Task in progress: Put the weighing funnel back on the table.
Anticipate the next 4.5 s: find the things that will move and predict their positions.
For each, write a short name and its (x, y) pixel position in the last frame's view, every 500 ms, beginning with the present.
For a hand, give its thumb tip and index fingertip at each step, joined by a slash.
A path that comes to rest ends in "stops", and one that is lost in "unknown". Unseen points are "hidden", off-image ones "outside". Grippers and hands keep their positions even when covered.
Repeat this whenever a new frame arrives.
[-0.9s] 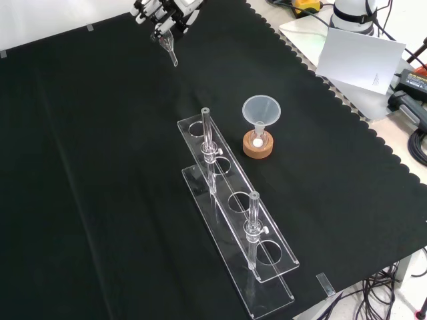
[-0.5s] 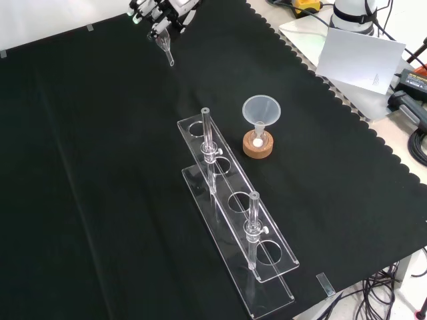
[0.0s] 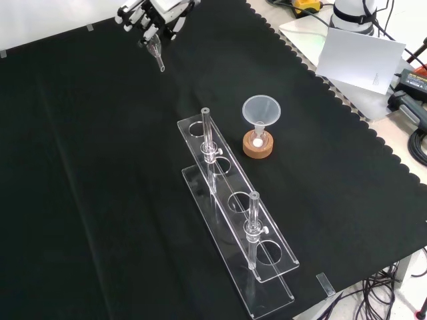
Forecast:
glass weighing funnel: (155, 49) (147, 50) (145, 61) (144, 72) (147, 84) (151, 96) (157, 100) (163, 103) stops
robot hand: (163, 43)/(141, 44) (157, 45)/(133, 45) (155, 57)/(132, 58) (154, 68)/(131, 70) (158, 80)/(134, 82) (162, 92)/(138, 94) (173, 96)/(142, 100) (186, 99)/(147, 105) (189, 97)/(143, 103) (187, 86)/(134, 85)

